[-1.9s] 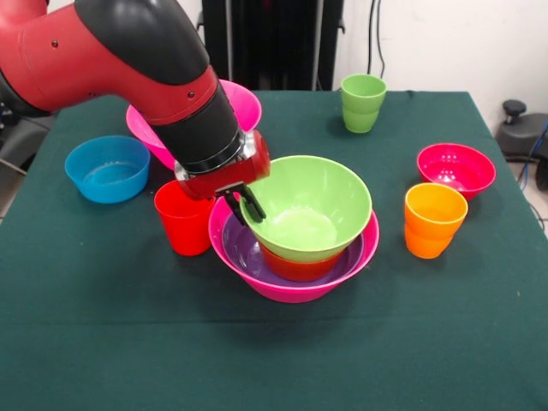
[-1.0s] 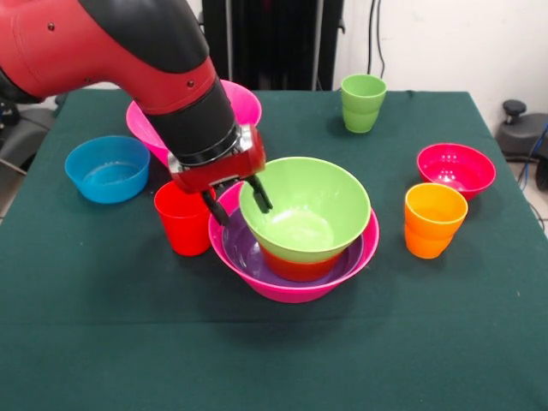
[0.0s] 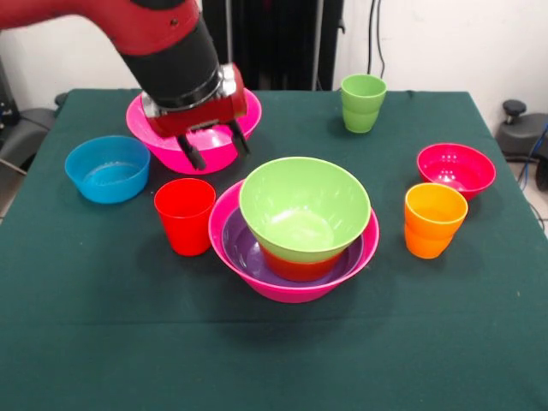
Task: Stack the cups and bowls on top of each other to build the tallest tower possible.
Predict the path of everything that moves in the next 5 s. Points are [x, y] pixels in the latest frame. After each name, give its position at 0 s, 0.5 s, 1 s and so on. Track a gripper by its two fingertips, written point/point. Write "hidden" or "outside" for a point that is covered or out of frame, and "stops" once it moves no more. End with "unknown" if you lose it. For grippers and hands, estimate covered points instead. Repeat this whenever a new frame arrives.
gripper: [243, 161]/[211, 170] [230, 135]/[196, 144] [181, 130]/[148, 139] [137, 108]/[105, 117] [135, 87]/[104, 96] [146, 94]/[116, 103] [136, 103]/[107, 111] [136, 113]/[107, 121] [152, 127]/[124, 135] [163, 137]/[135, 146] [167, 140]/[141, 149]

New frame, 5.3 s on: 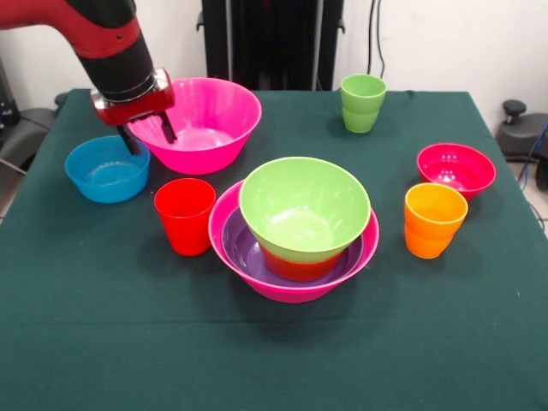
large pink bowl: [194, 125] [201, 122] [205, 120] [218, 126] [252, 107] [259, 91] [264, 78] [287, 73] [316, 81] [326, 96] [325, 120]
blue bowl: [108, 169] [115, 171] stops
gripper: [172, 144]/[146, 153] [168, 153]/[166, 154] [161, 137]/[160, 137] [164, 127]/[164, 127] [195, 113]/[195, 113] [201, 101]/[201, 101] [201, 80]/[201, 80] [222, 76]/[222, 76] [254, 88]/[254, 88] [260, 104]/[260, 104] [250, 129]/[250, 129]

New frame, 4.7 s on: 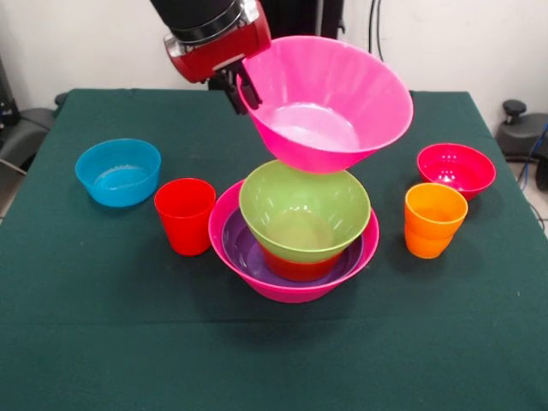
large pink bowl: [325, 103] [325, 130] [331, 146] [337, 153] [336, 157] [329, 163] [311, 175] [294, 176] [296, 175] [301, 176] [301, 176]
light green bowl: [305, 209] [305, 209] [305, 209] [306, 211] [307, 213] [306, 213] [303, 213] [293, 210] stops
gripper: [253, 110]/[253, 110] [253, 140]/[253, 140] [260, 157]/[260, 157] [267, 167]/[267, 167] [266, 172]/[266, 172] [259, 177]/[259, 177] [237, 188]/[237, 188] [221, 188]/[221, 188] [220, 188]/[220, 188] [236, 182]/[203, 194] [235, 176]/[203, 189]

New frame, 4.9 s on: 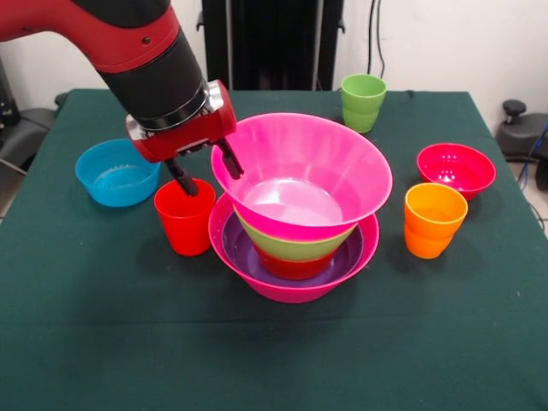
gripper: [236, 180]/[203, 193] [232, 157]/[199, 170] [215, 106]/[180, 120] [167, 102]/[128, 114] [129, 127]/[88, 140] [138, 150]/[100, 164] [147, 162]/[110, 177] [152, 181]/[116, 196] [158, 204]/[122, 218] [160, 207]/[124, 222] [161, 203]/[127, 218]

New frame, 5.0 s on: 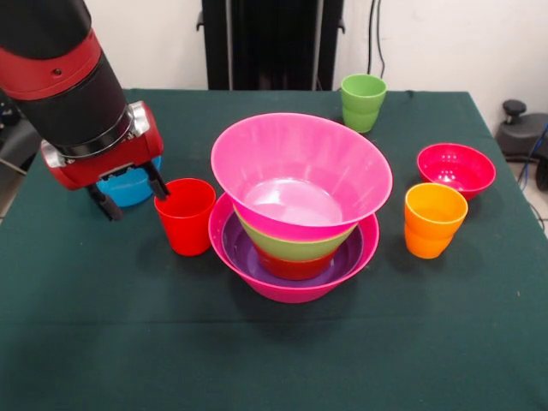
red cup: [186, 216] [186, 216] [186, 216] [183, 217] [180, 218] [180, 214] [181, 209] [184, 201] stops
gripper: [163, 202]/[128, 217] [170, 206]/[138, 221] [188, 219]/[158, 234] [196, 225]/[166, 240] [196, 235]/[165, 249] [190, 240]/[159, 254] [184, 239]/[153, 252] [174, 234]/[142, 247] [148, 213]/[113, 226] [143, 179]/[106, 192] [166, 153]/[133, 166]

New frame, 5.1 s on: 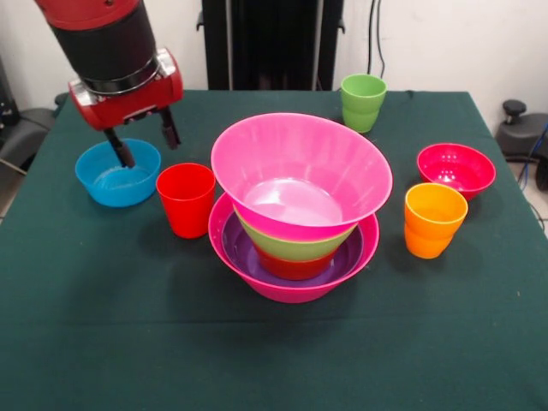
gripper: [177, 151]/[145, 165] [178, 158]/[147, 171] [171, 162]/[139, 174] [165, 176]/[133, 188] [161, 179]/[129, 190] [164, 176]/[133, 187] [183, 176]/[153, 187] [186, 181]/[156, 192] [186, 187]/[156, 197] [187, 183]/[158, 192] [163, 173]/[134, 181]

